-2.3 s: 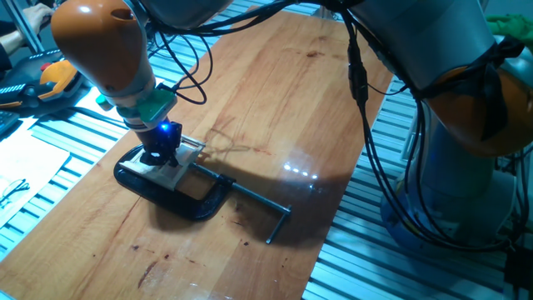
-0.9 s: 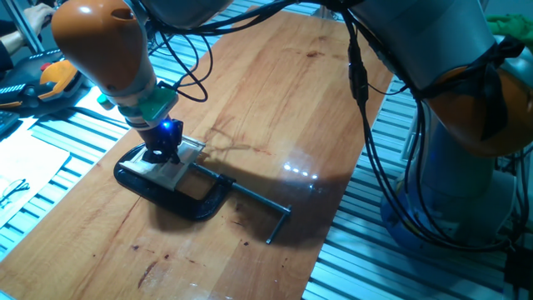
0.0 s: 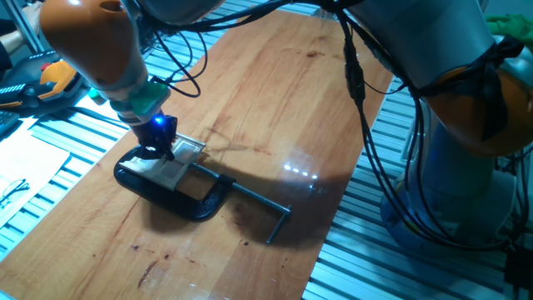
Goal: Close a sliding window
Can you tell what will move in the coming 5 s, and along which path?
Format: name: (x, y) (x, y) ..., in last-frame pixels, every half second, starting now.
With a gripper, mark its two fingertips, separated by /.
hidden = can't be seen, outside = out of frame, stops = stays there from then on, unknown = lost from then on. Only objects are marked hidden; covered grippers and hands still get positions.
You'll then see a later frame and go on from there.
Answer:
gripper: (168, 157)/(168, 157) (155, 155)/(155, 155) (154, 157)/(154, 157) (154, 156)/(154, 156) stops

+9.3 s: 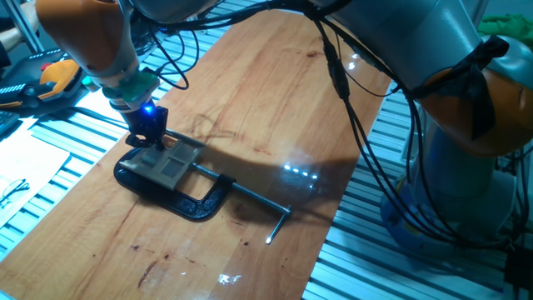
gripper: (157, 147)/(157, 147) (147, 152)/(147, 152) (144, 158)/(144, 158) (143, 162)/(143, 162) (144, 162)/(144, 162) (144, 162)/(144, 162) (145, 161)/(145, 161) (146, 159)/(146, 159) (147, 158)/(147, 158) stops

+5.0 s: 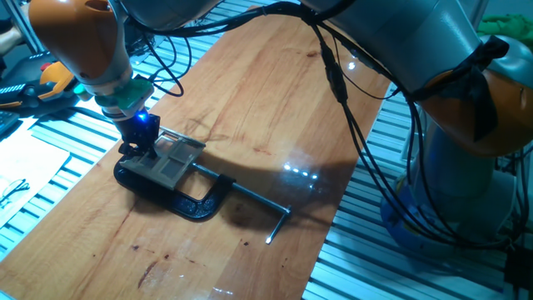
gripper: (149, 155)/(149, 155) (150, 154)/(150, 154) (151, 152)/(151, 152) (152, 152)/(152, 152) (152, 152)/(152, 152) (152, 151)/(152, 151) (152, 151)/(152, 151) (152, 151)/(152, 151) (147, 149)/(147, 149) (144, 142)/(144, 142) (150, 126)/(150, 126)

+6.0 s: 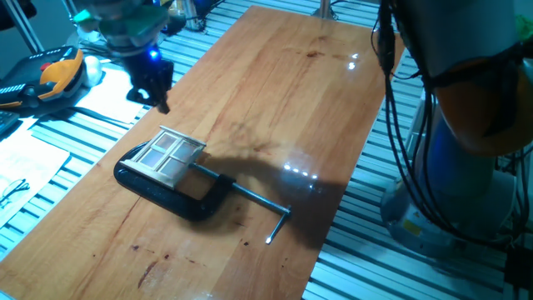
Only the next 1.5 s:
gripper: (158, 115)/(158, 115) (174, 105)/(174, 105) (182, 102)/(182, 102) (186, 102)/(186, 102)

